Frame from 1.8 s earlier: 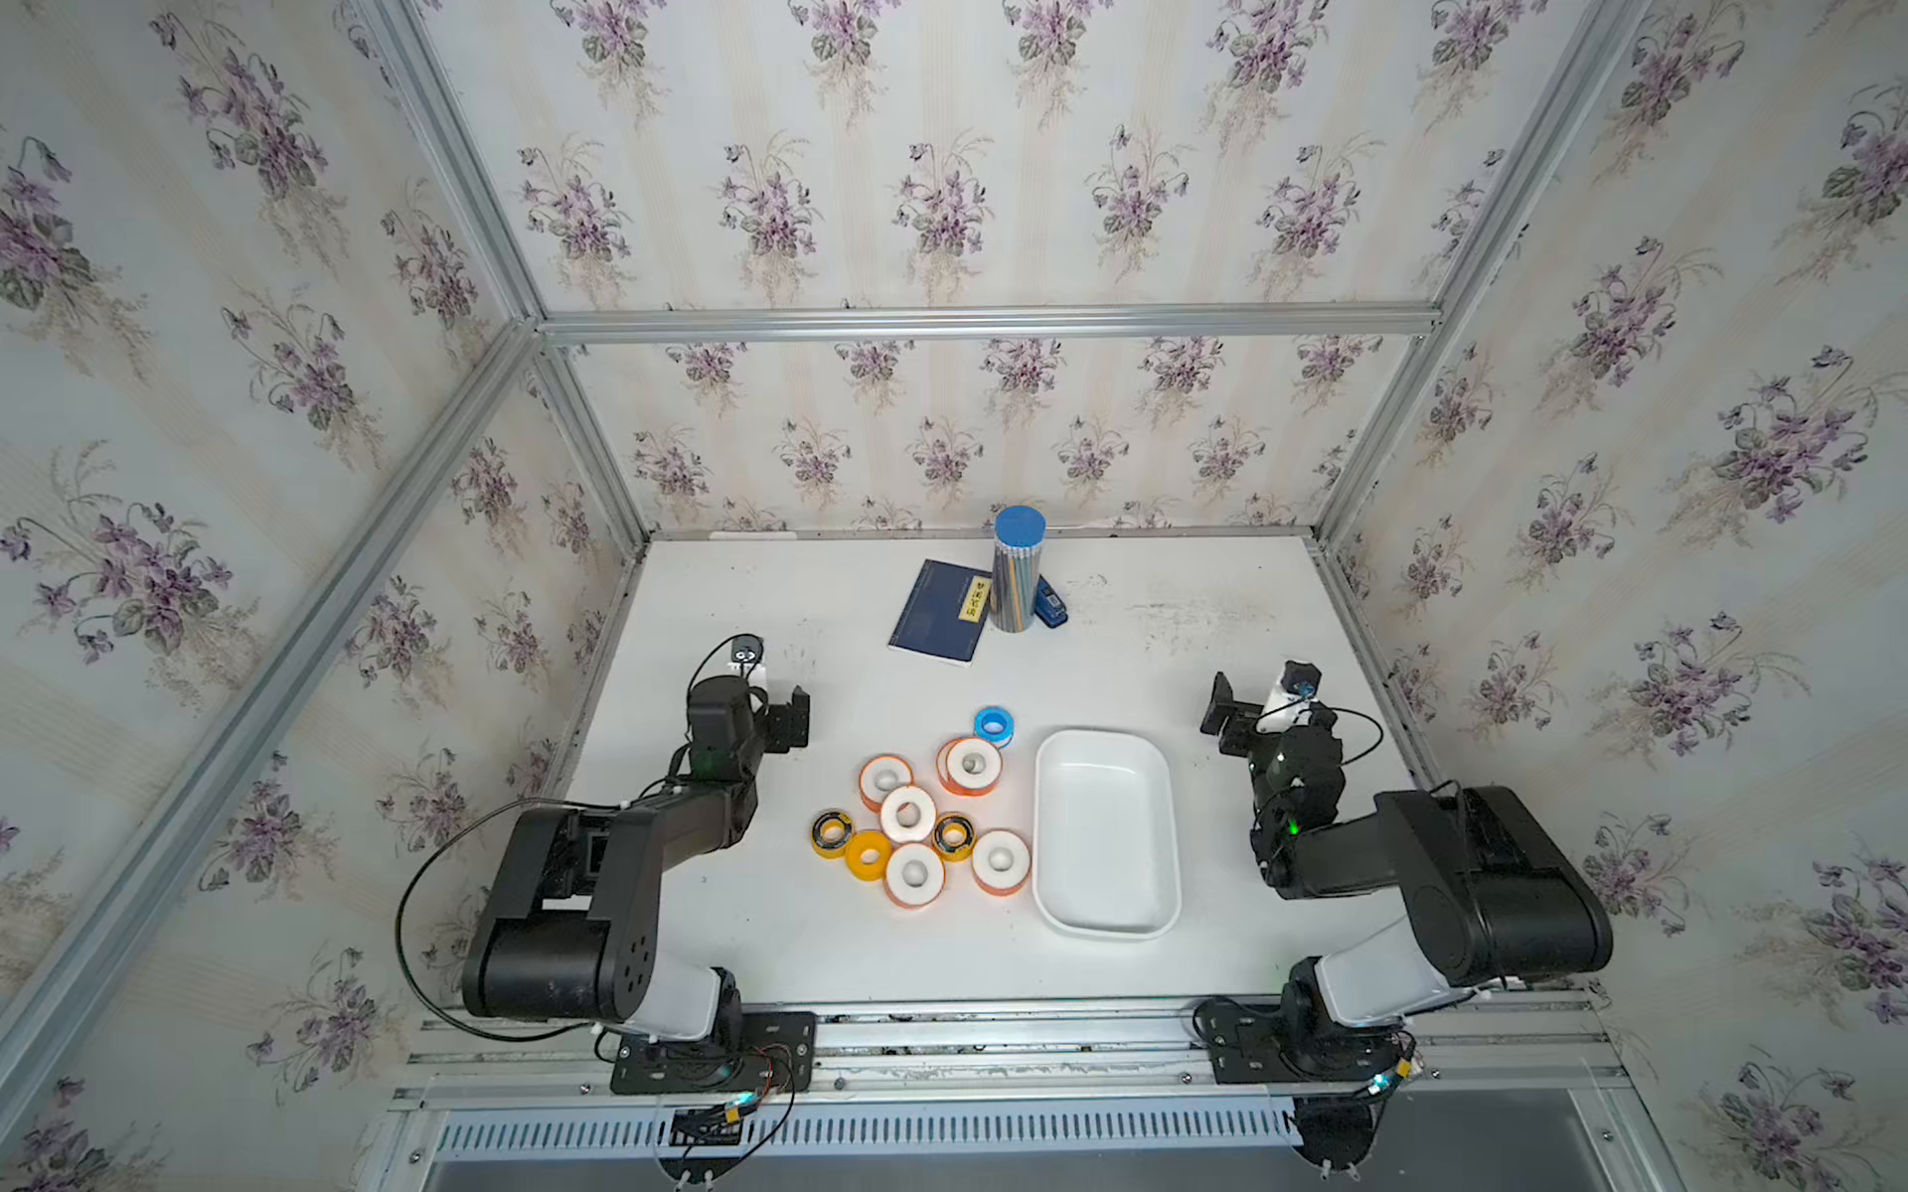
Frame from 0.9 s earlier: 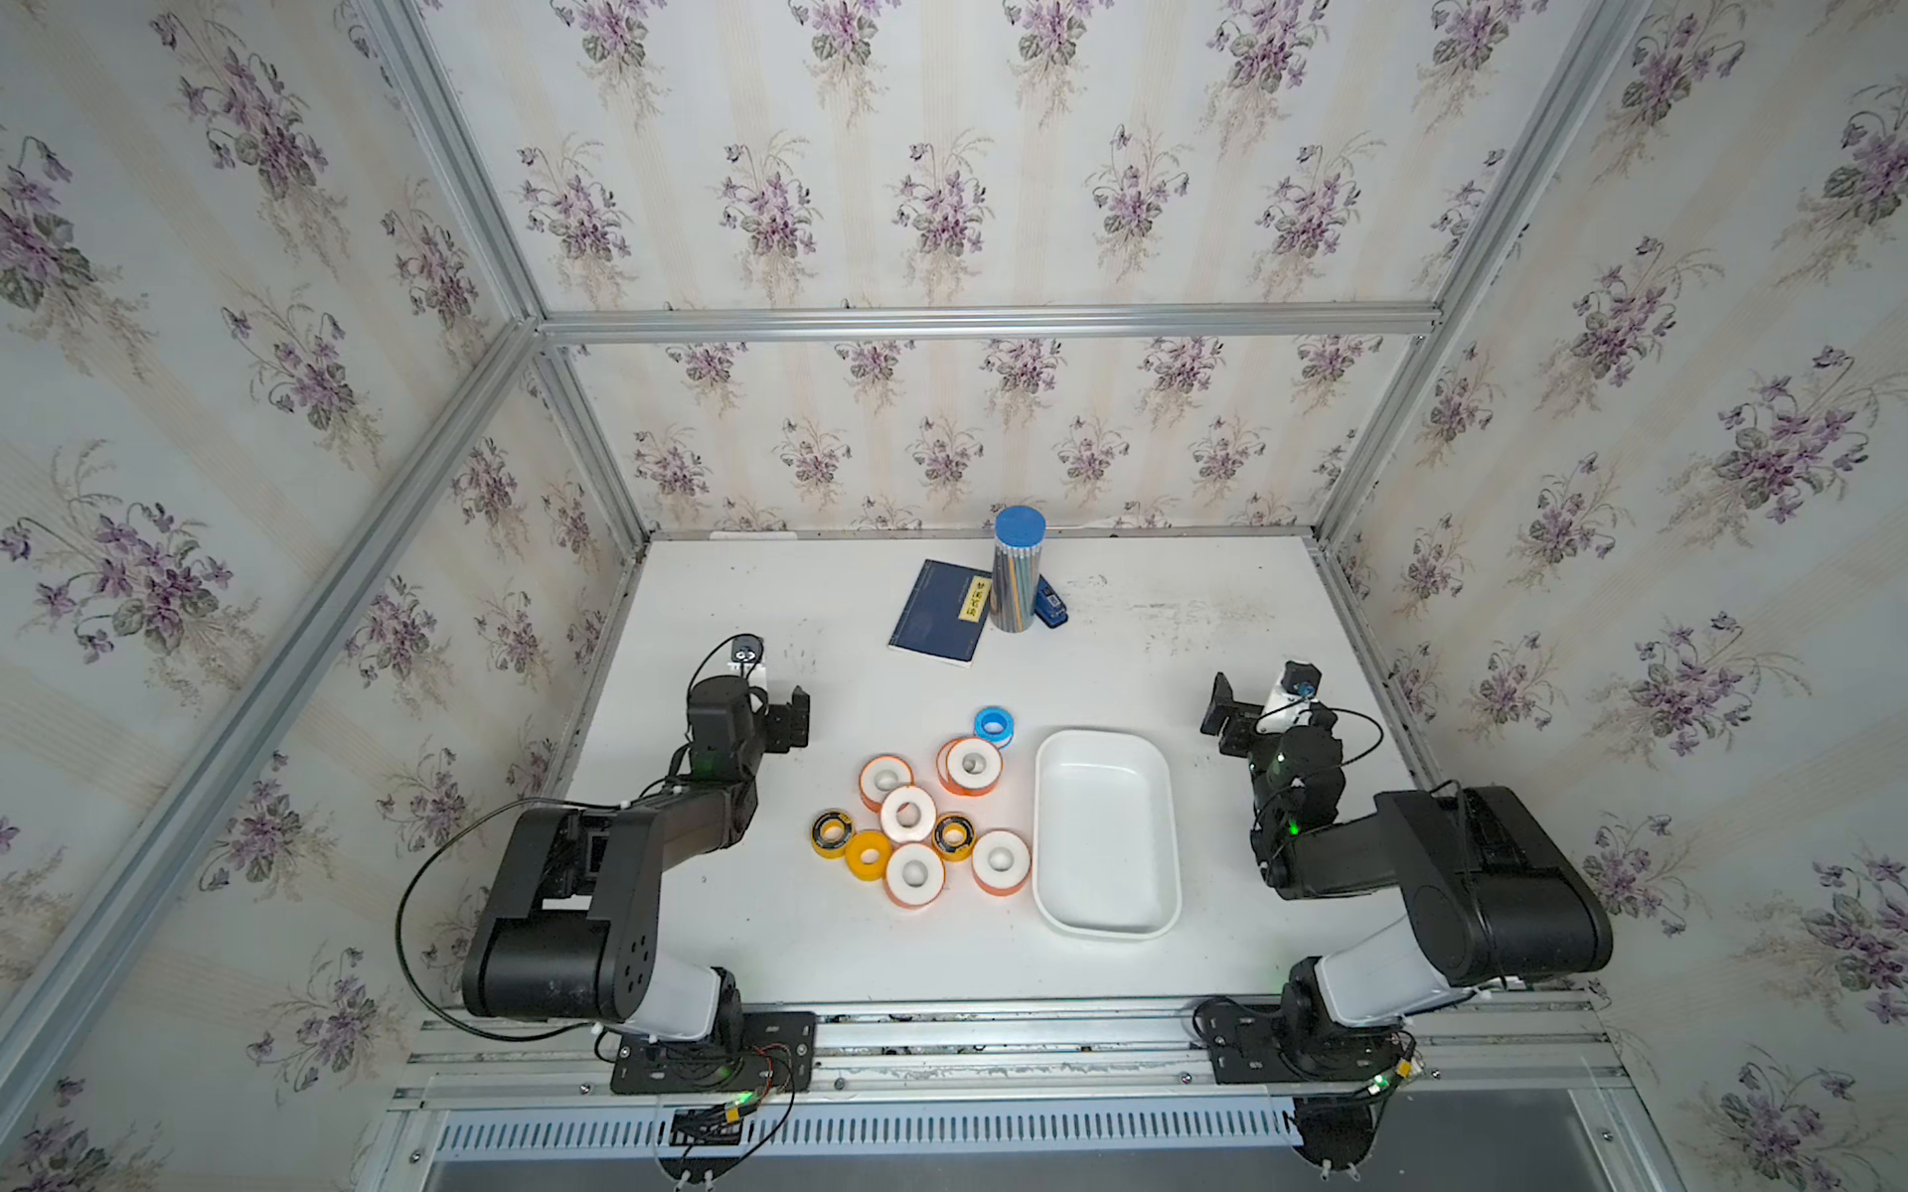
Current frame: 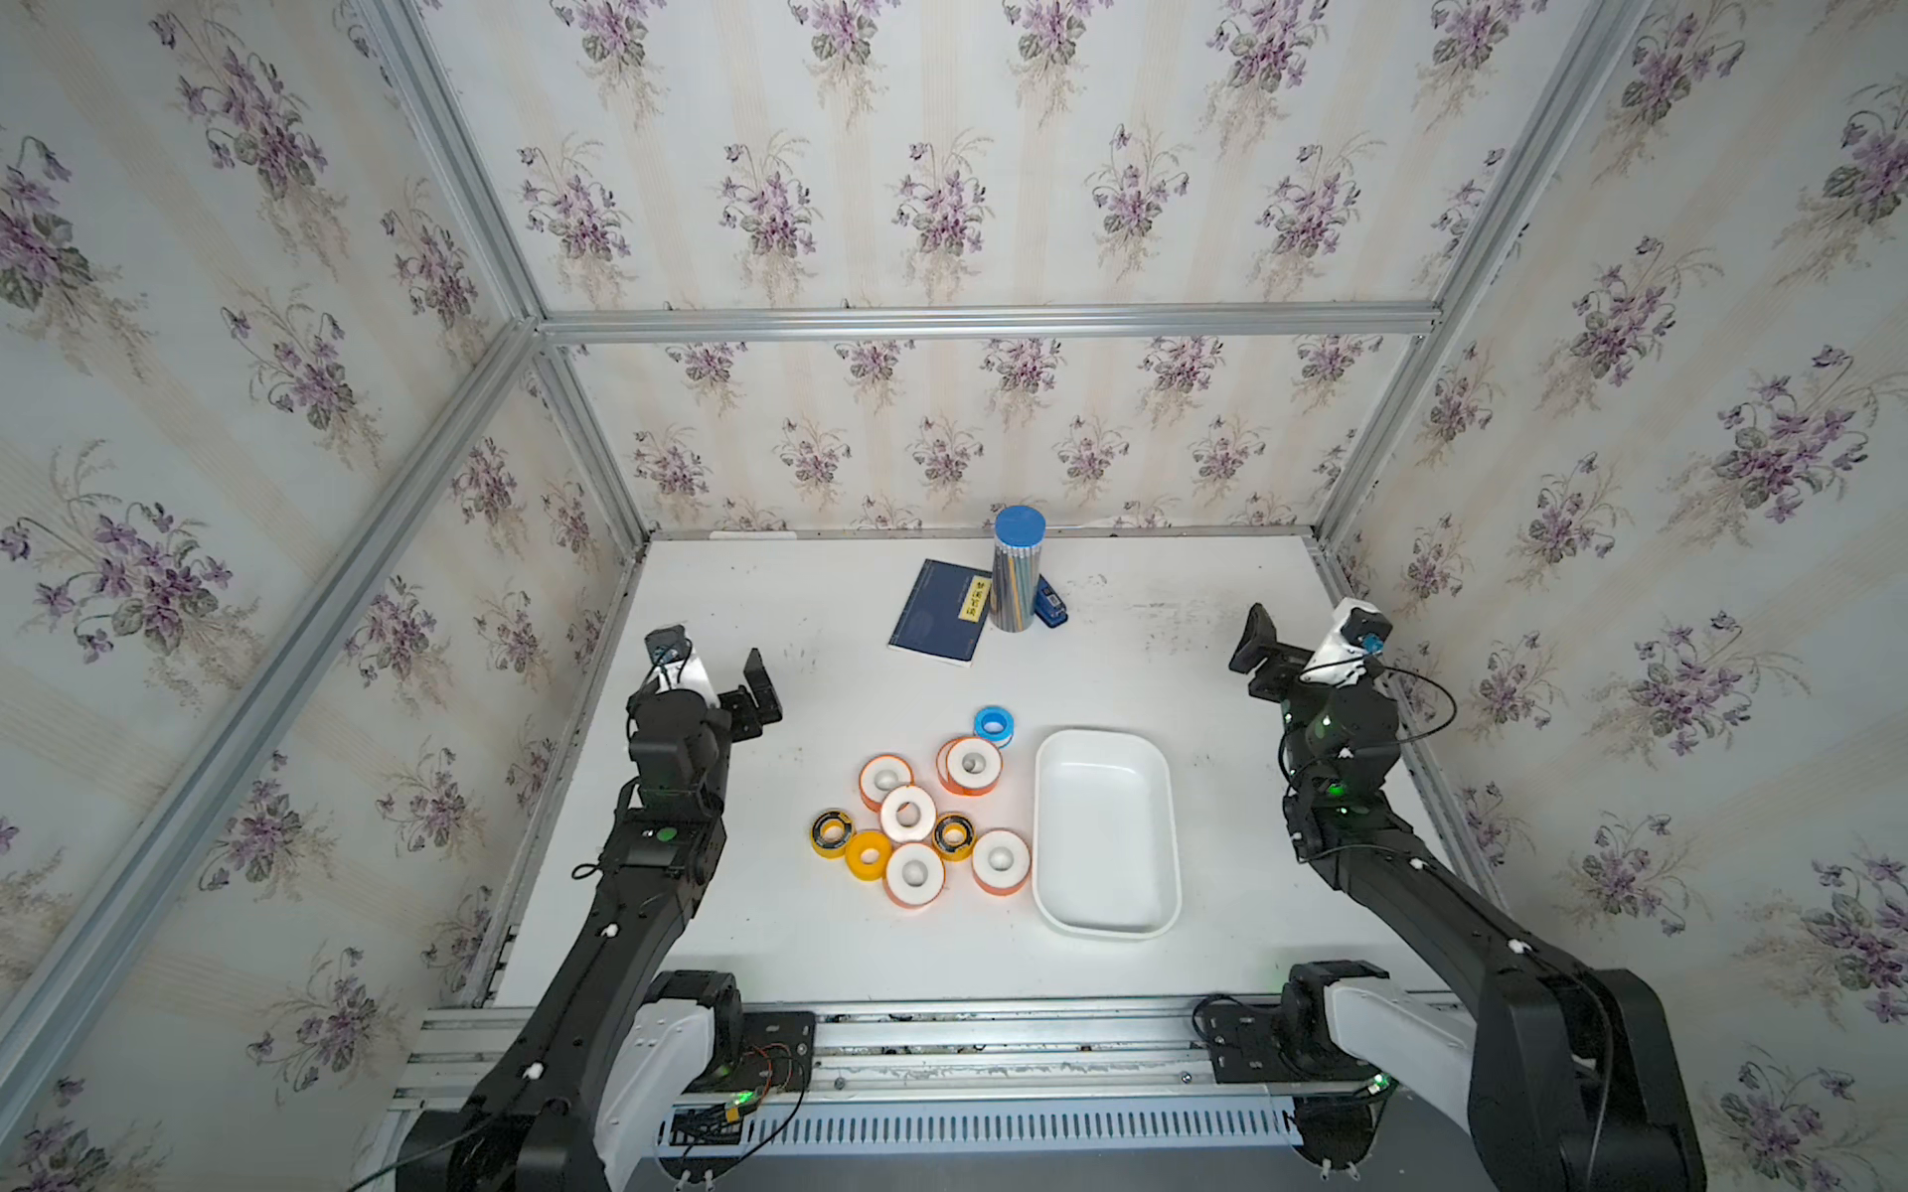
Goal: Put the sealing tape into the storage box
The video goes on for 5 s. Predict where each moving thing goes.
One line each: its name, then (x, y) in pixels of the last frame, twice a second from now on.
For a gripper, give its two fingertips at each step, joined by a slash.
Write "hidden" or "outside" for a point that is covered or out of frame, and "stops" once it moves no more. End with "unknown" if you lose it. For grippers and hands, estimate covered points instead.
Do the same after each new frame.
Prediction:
robot's left gripper: (676, 674)/(756, 655) (747, 689)/(813, 665) (776, 751)/(837, 725) (767, 751)/(830, 725) (763, 755)/(828, 728) (776, 755)/(841, 734) (833, 753)/(908, 761) (862, 770)/(934, 792) (869, 790)/(939, 811) (872, 801)/(927, 816) (875, 801)/(923, 813)
robot's right gripper: (1257, 608)/(1334, 628) (1223, 670)/(1283, 697) (1144, 785)/(1190, 796) (1156, 800)/(1160, 801) (1132, 776)/(1137, 776) (1128, 743)/(1175, 748) (1171, 738)/(1244, 757) stops

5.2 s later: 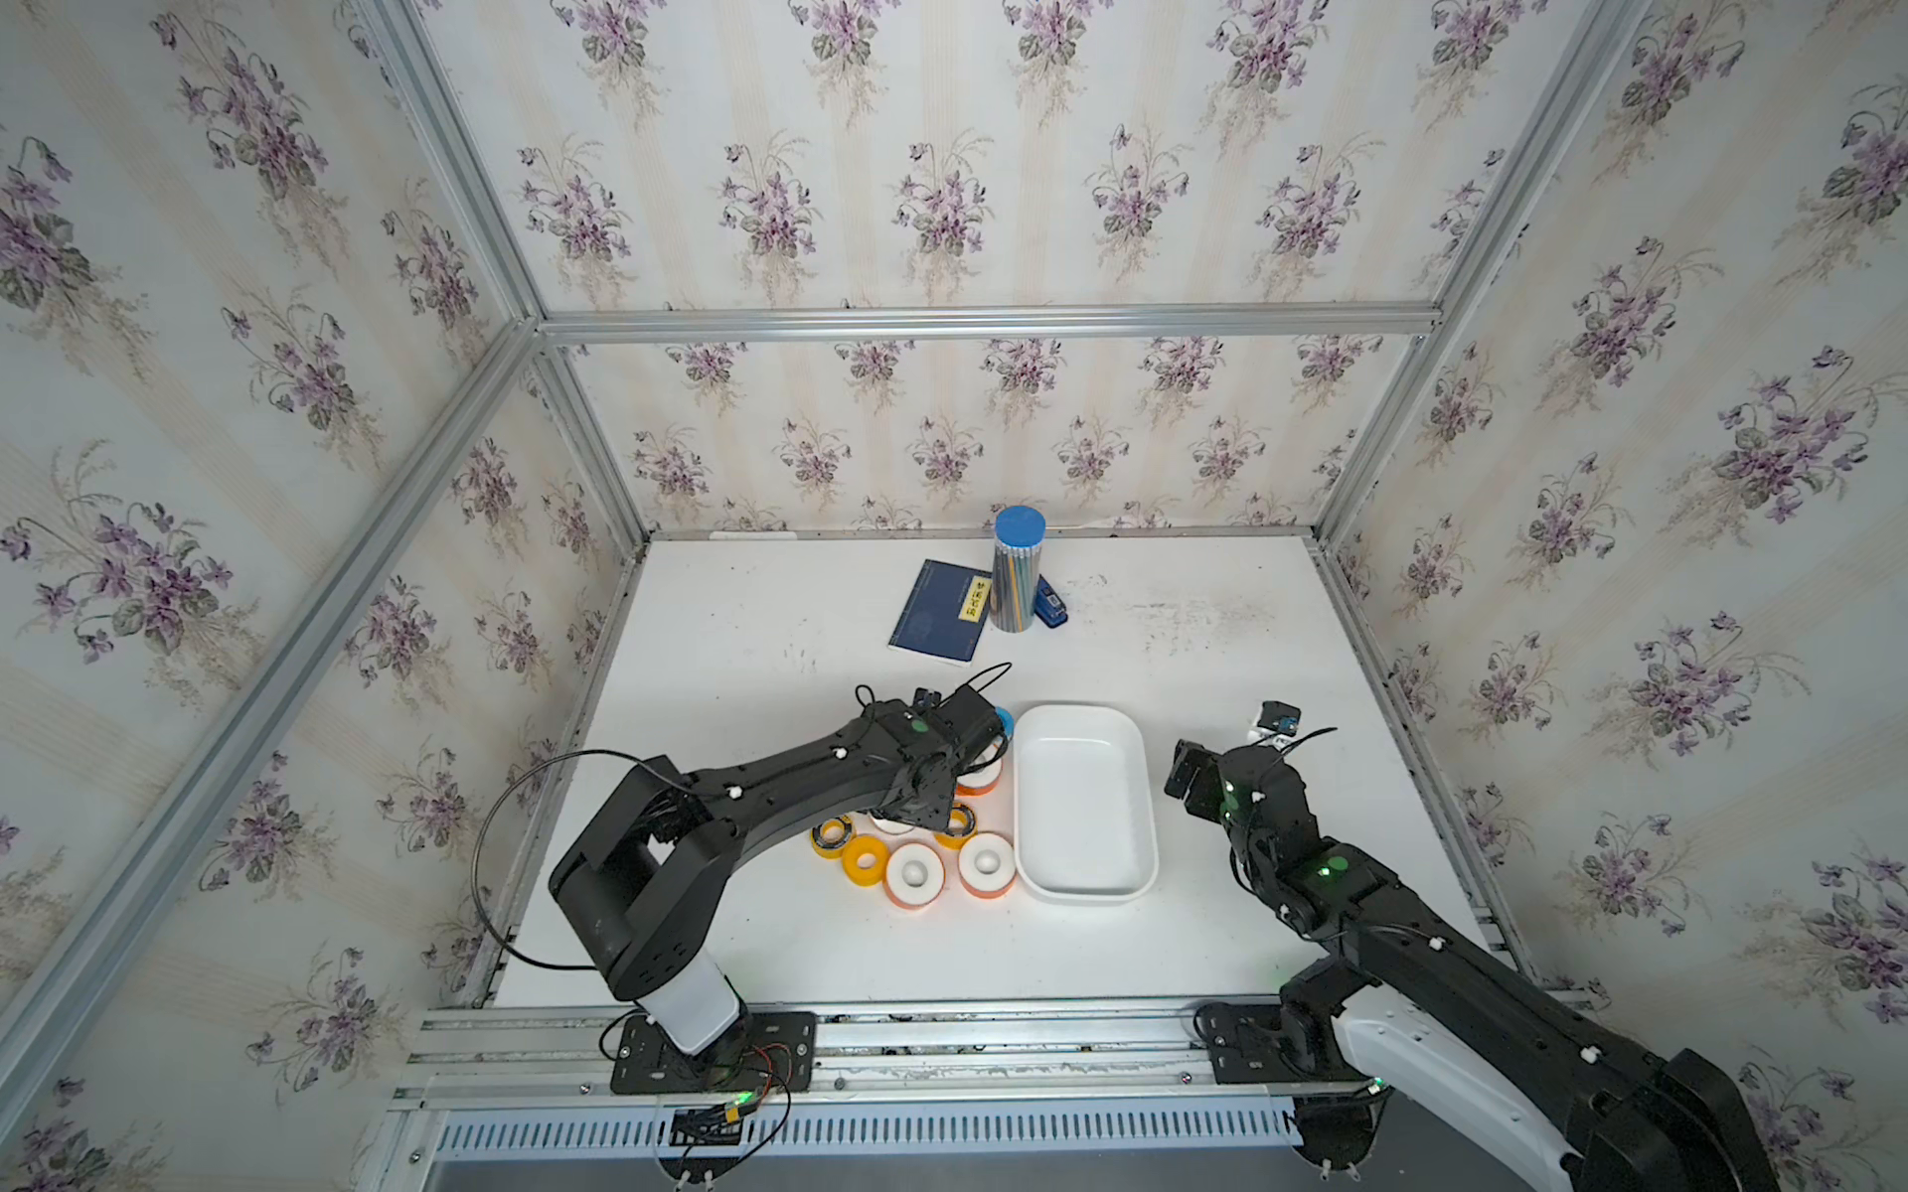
orange and white sealing tape: (900, 808) hidden (1088, 769) stops
robot's left gripper: (876, 796)/(924, 807) (958, 763)/(1009, 779) (1071, 750)/(1118, 771) (1072, 748)/(1117, 764) (1078, 747)/(1127, 763) (1075, 733)/(1129, 749) (944, 734)/(1004, 755) (802, 786)/(871, 803) (788, 788)/(858, 804) stops
robot's right gripper: (1180, 745)/(1252, 768) (1181, 745)/(1251, 768) (1185, 744)/(1254, 769) (1184, 744)/(1253, 768) (1183, 744)/(1252, 768) (1183, 744)/(1252, 769) (1152, 712)/(1219, 726) (978, 720)/(1038, 695) (937, 761)/(991, 725) (941, 777)/(995, 737) (946, 780)/(991, 747)

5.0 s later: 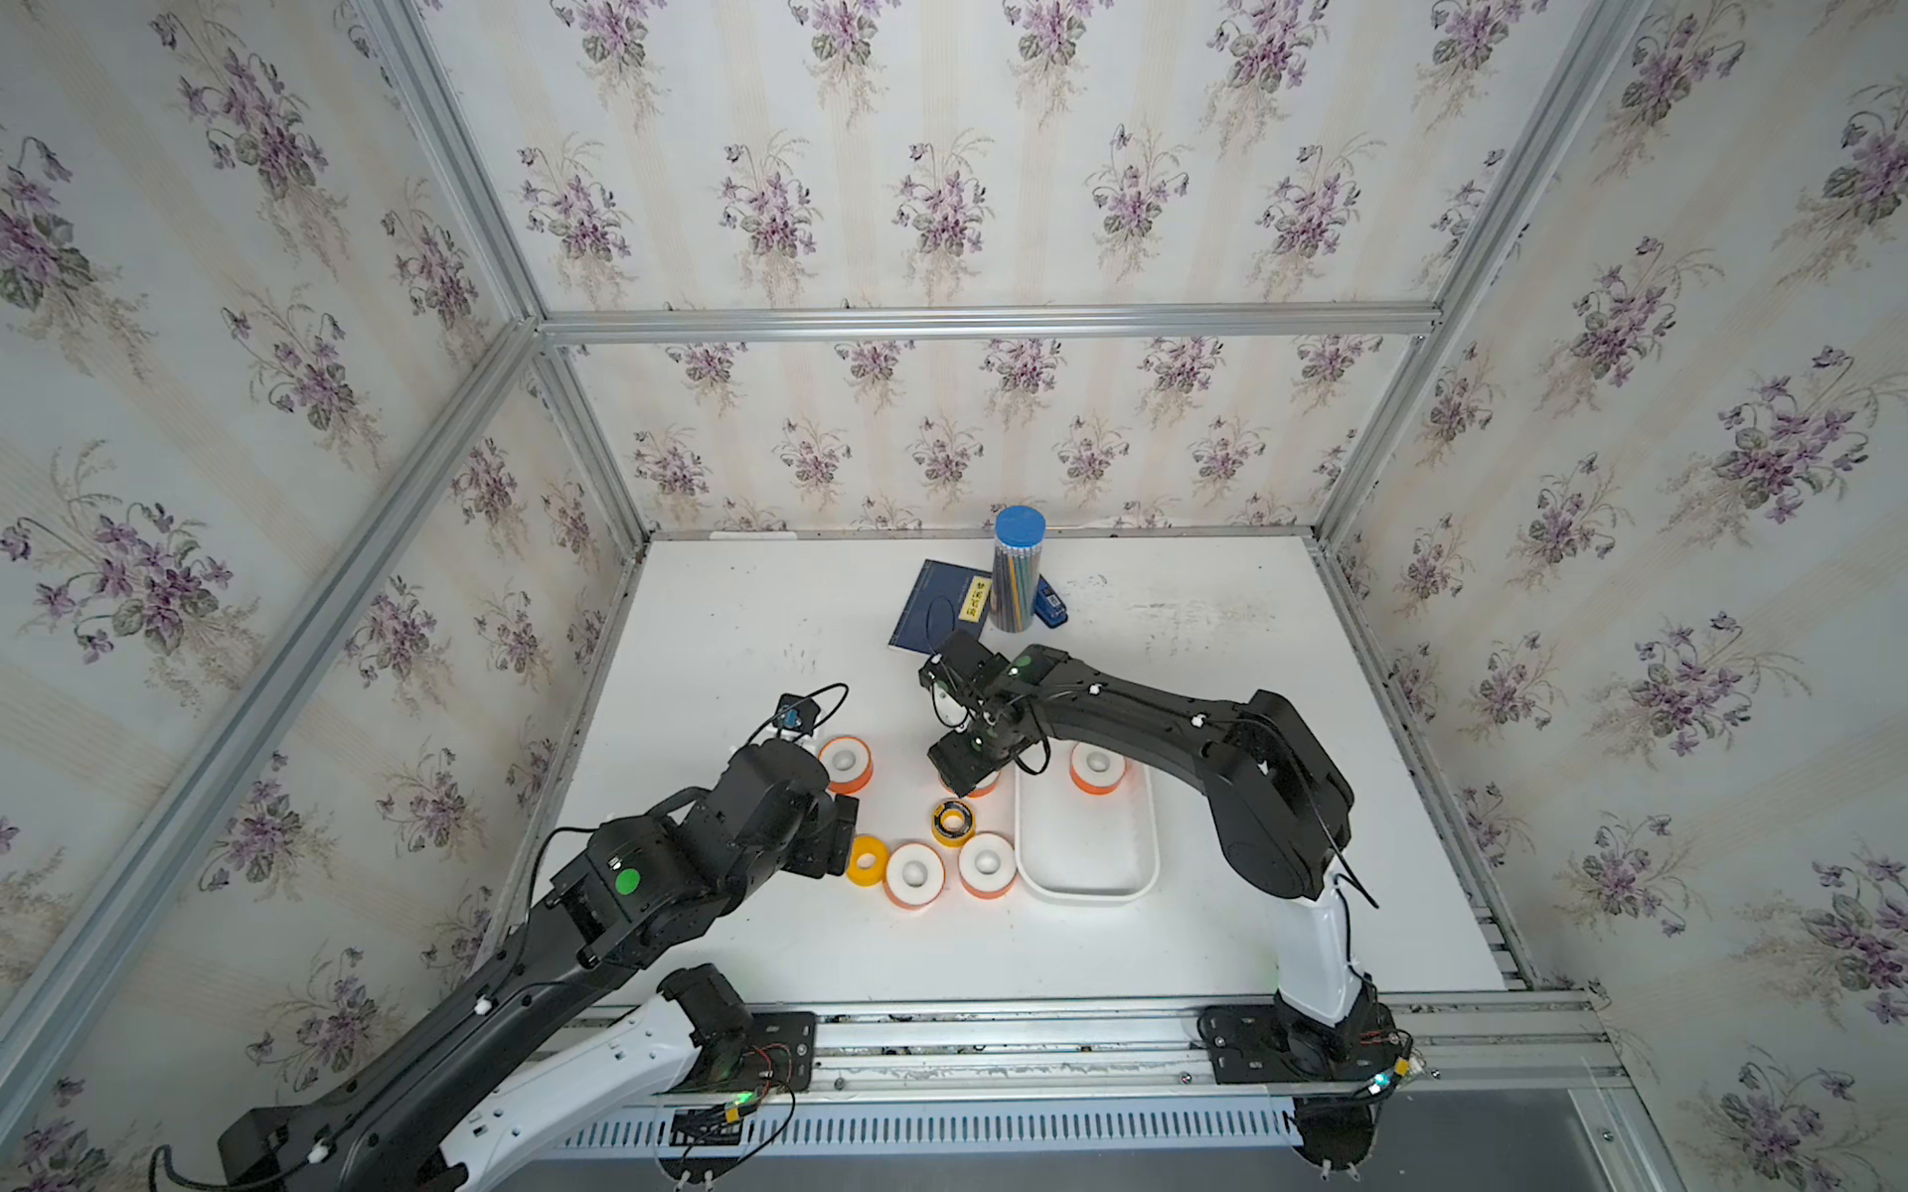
orange and white sealing tape: (972, 766) hidden hidden hidden (1058, 799) (1055, 799) (1052, 799) stops
robot's left gripper: (784, 789)/(855, 806) (782, 789)/(854, 805) (781, 789)/(853, 805) (782, 790)/(855, 806) (781, 791)/(855, 807) (780, 790)/(857, 807) (781, 791)/(857, 807) (781, 791)/(858, 807) (782, 791)/(858, 808) (779, 782)/(862, 790) (818, 764)/(891, 762)
robot's right gripper: (946, 780)/(990, 747) (943, 760)/(985, 730) (1022, 751)/(1070, 726) (1039, 800)/(1086, 780) (1028, 802)/(1075, 783) (1021, 795)/(1074, 773) (1053, 817)/(1086, 803) (1069, 842)/(1085, 836) (1049, 819)/(1064, 813) (1077, 786)/(1124, 774) (1147, 777)/(1212, 779)

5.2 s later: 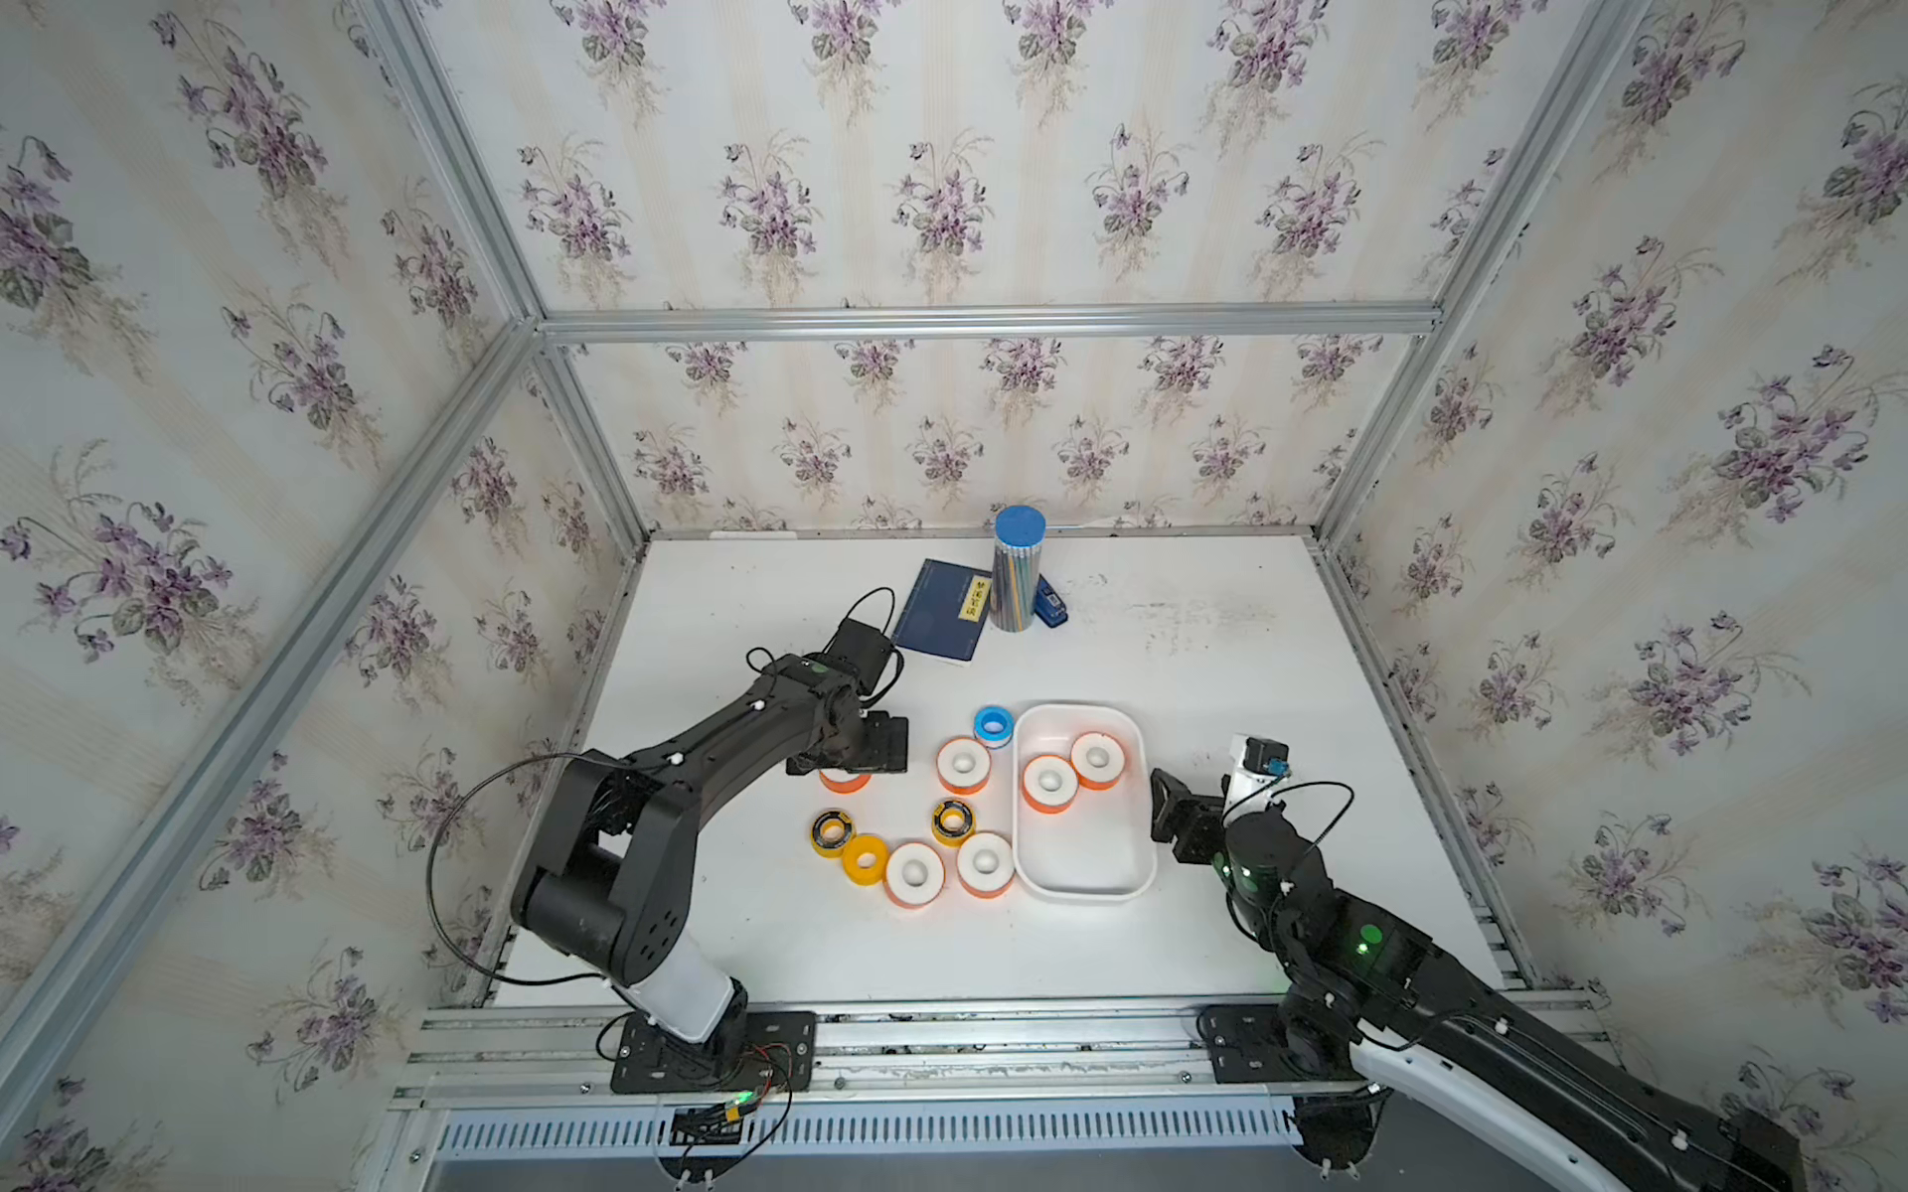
orange and white sealing tape: (847, 763) (847, 763) (850, 758) (853, 754) (929, 780) (1006, 807) (1068, 828) (1073, 829) (1075, 834) stops
robot's left gripper: (822, 763)/(894, 760) (818, 766)/(885, 763) (826, 766)/(875, 764) (834, 752)/(880, 750) (950, 759)/(998, 773) (1043, 796)/(1089, 822) (1055, 813)/(1100, 839) (1059, 809)/(1106, 837) (1062, 808)/(1111, 837) (1065, 827)/(1075, 833) (1058, 847)/(1058, 847)

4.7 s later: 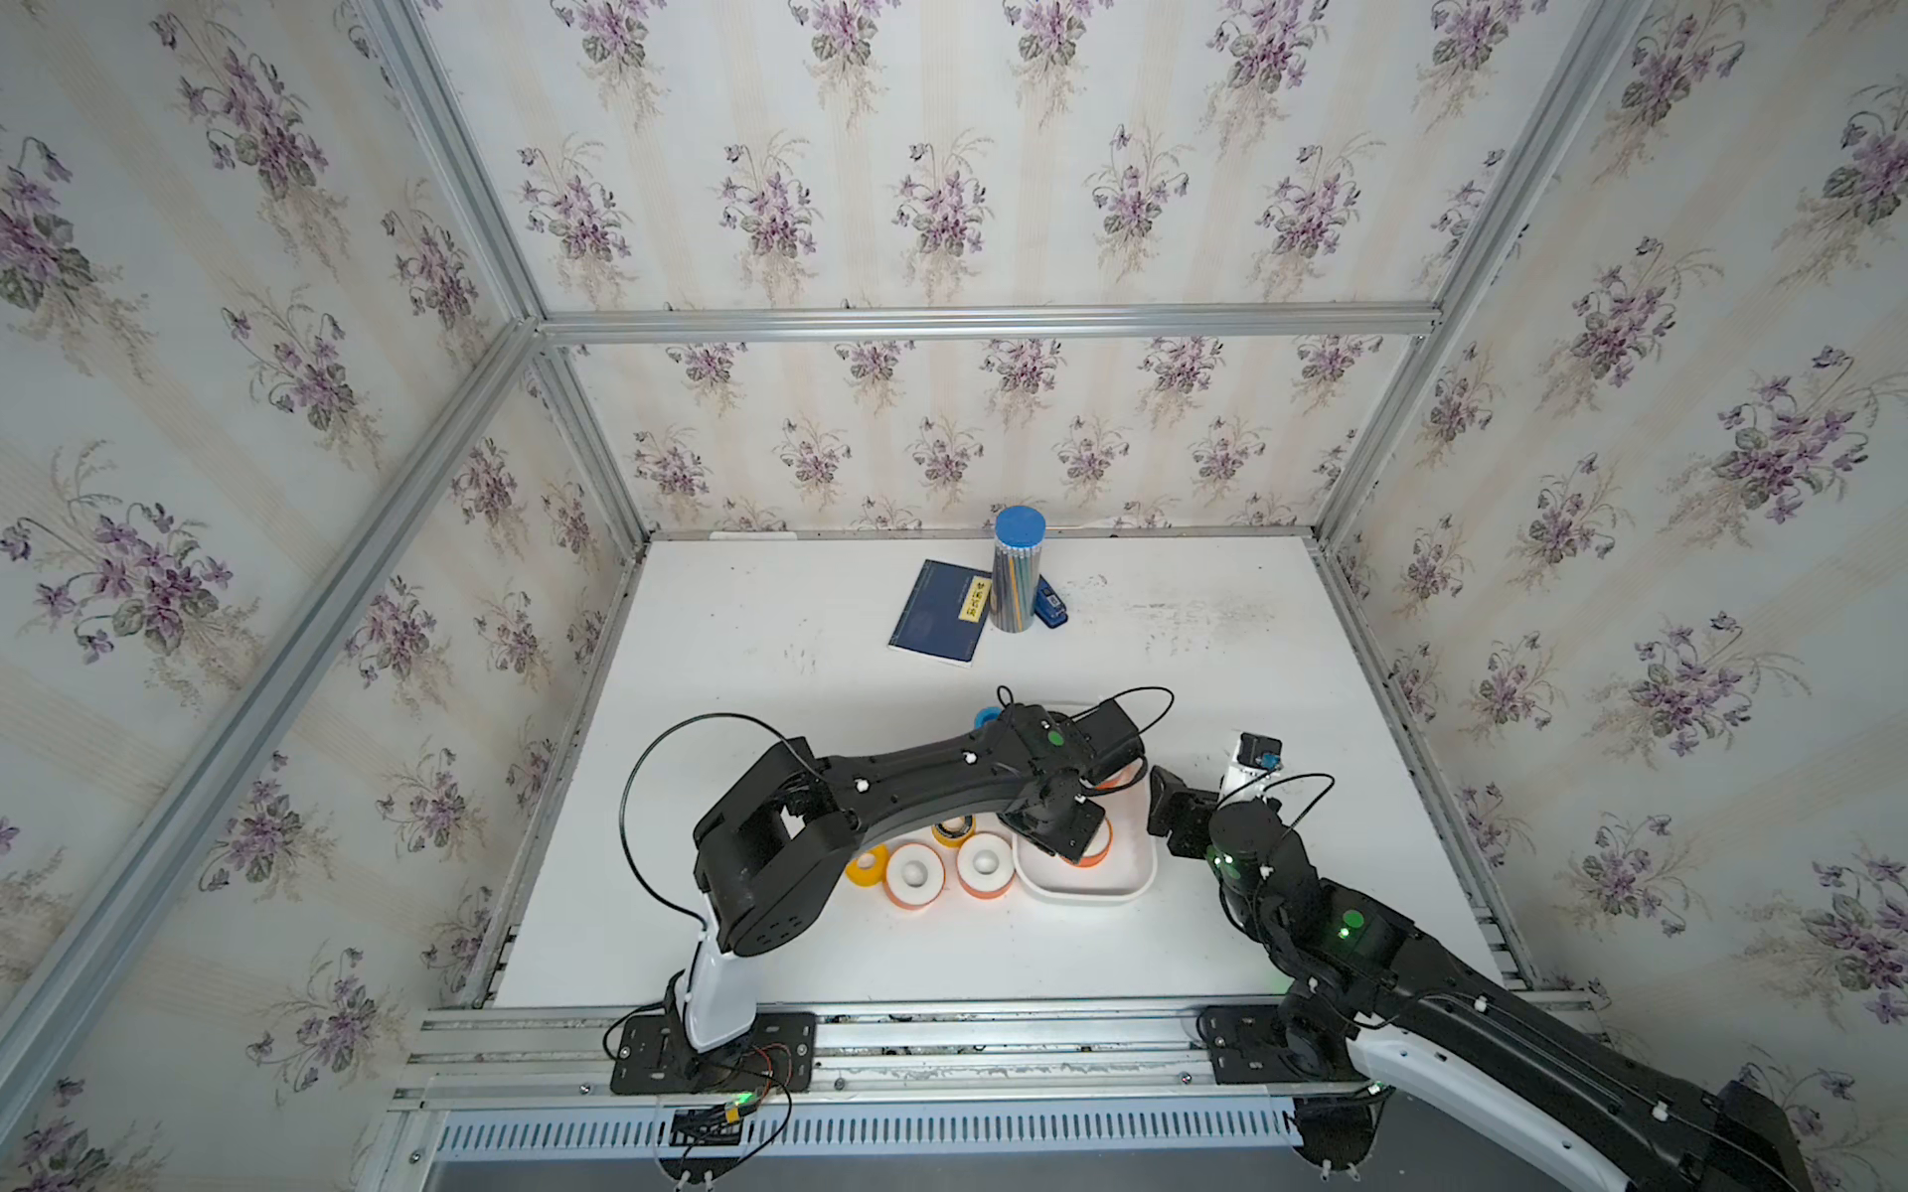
robot's left gripper: (1056, 838)/(1057, 839) (1062, 846)/(1063, 847) (1075, 835)/(1076, 835) (1055, 839)/(1055, 840) (1072, 840)/(1072, 841) (1058, 826)/(1062, 828) (901, 776)/(963, 803) (779, 783)/(864, 797) (765, 781)/(852, 795) stops
robot's right gripper: (1154, 770)/(1221, 780) (1154, 770)/(1221, 780) (1154, 770)/(1220, 780) (1153, 771)/(1220, 780) (1153, 770)/(1219, 780) (1153, 769)/(1220, 780) (1105, 747)/(1172, 746) (959, 714)/(1018, 697) (922, 746)/(978, 728) (926, 762)/(983, 742) (932, 769)/(989, 748)

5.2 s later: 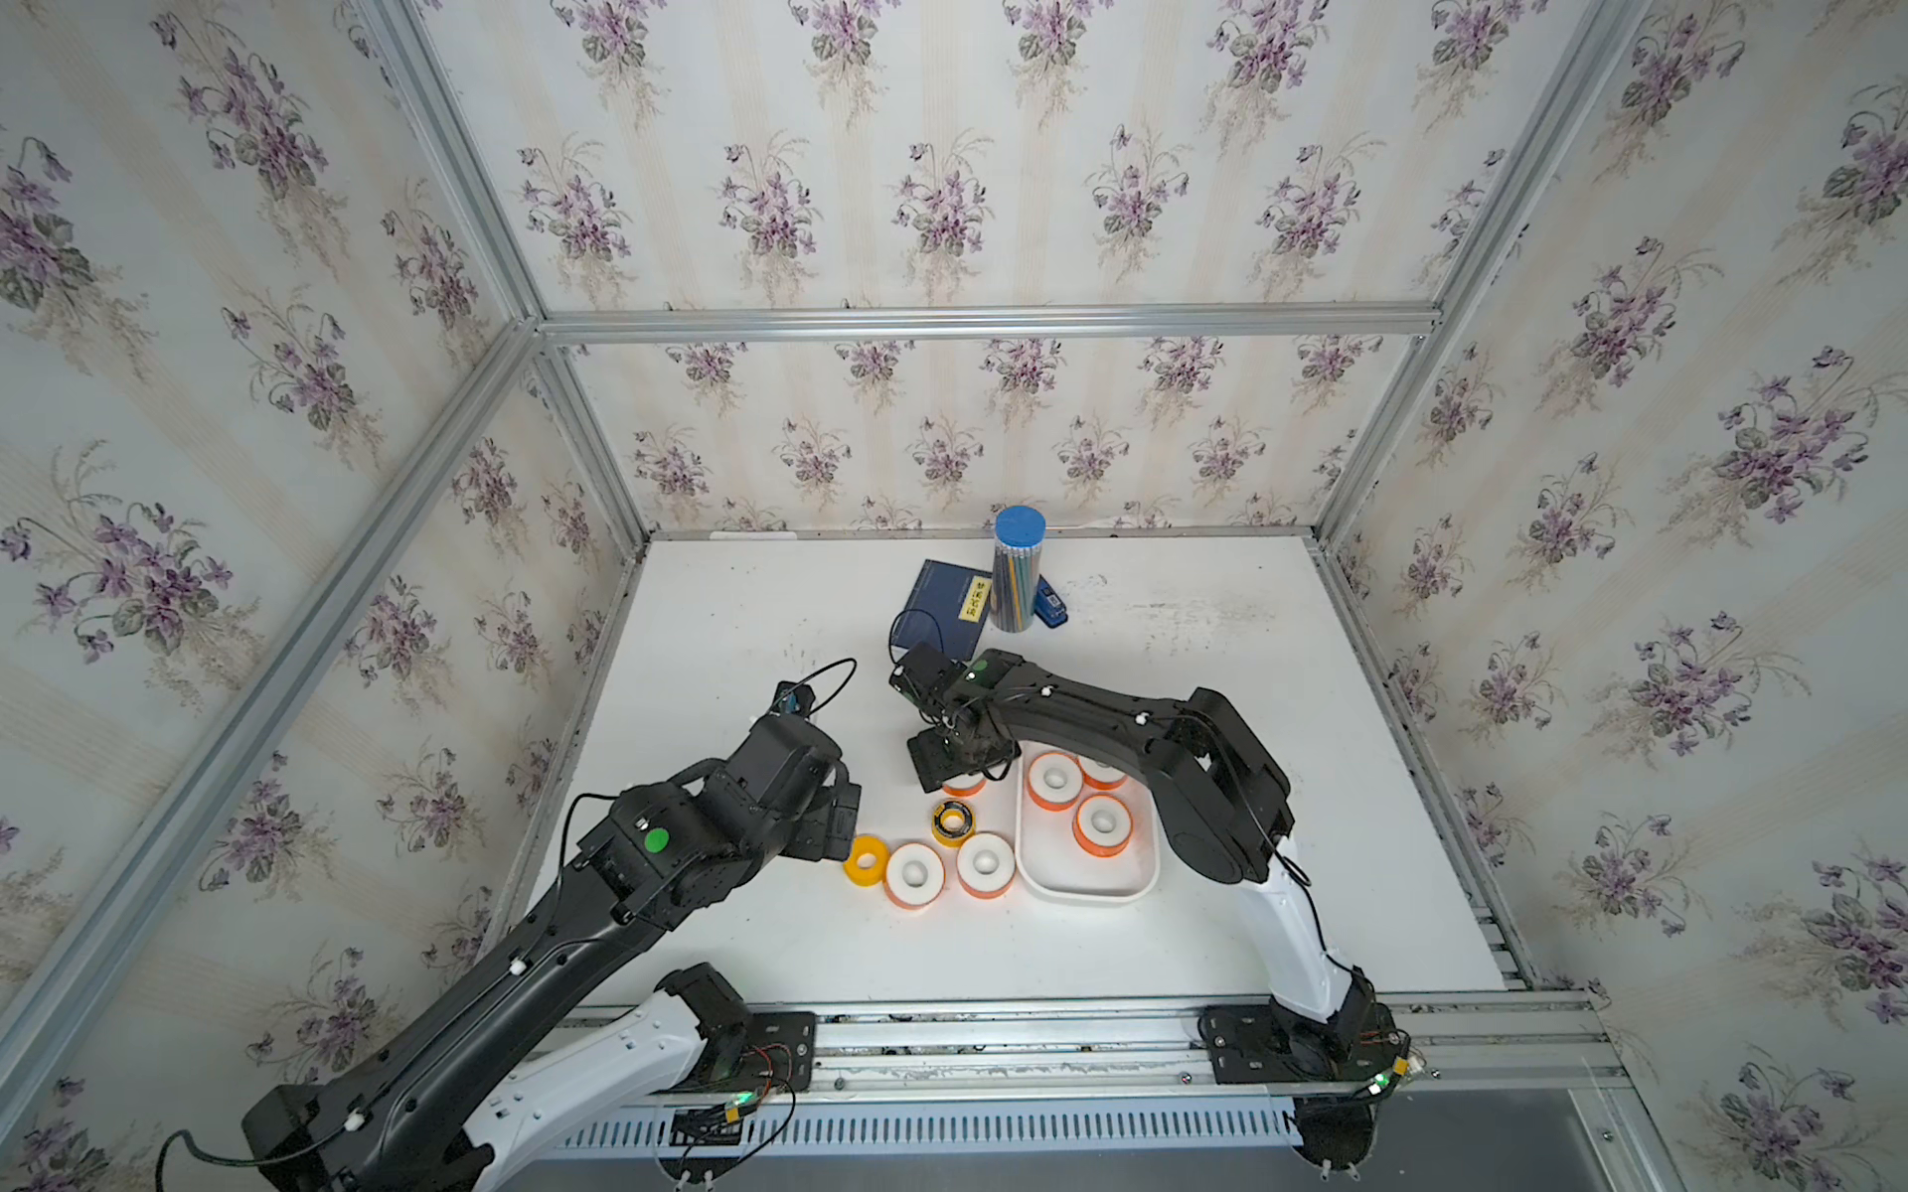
orange and white sealing tape: (960, 766) (951, 763) hidden hidden (1055, 846) stops
robot's left gripper: (760, 786)/(847, 801) (760, 786)/(847, 801) (760, 787)/(847, 802) (760, 788)/(847, 803) (761, 790)/(848, 805) (763, 791)/(849, 807) (765, 791)/(851, 807) (765, 791)/(851, 808) (818, 810)/(897, 836) (875, 841)/(944, 884) (883, 850)/(946, 897)
robot's right gripper: (929, 777)/(984, 756) (922, 772)/(969, 754) (942, 746)/(992, 727) (1040, 814)/(1092, 798) (1030, 849)/(1079, 834) (1031, 848)/(1080, 831) (1031, 848)/(1083, 830) (1029, 837)/(1086, 817) (1093, 794)/(1154, 783) (1130, 788)/(1198, 787) (1132, 789)/(1201, 790)

